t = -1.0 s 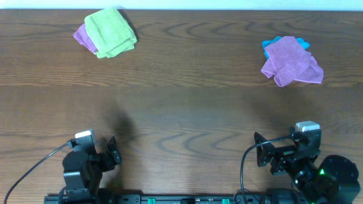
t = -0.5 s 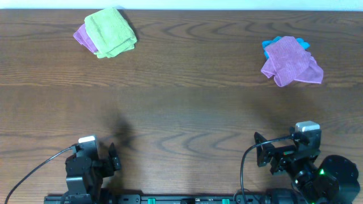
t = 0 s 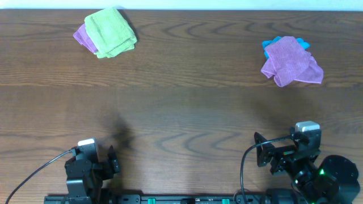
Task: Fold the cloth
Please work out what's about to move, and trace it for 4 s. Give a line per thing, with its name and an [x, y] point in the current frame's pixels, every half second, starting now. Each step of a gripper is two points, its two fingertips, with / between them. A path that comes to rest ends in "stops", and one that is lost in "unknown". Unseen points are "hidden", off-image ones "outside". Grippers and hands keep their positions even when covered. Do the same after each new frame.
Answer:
robot's right gripper: [256, 133]/[287, 128] [256, 133]/[287, 128] [255, 137]/[287, 133] [254, 135]/[283, 134] [249, 141]/[276, 140] stops

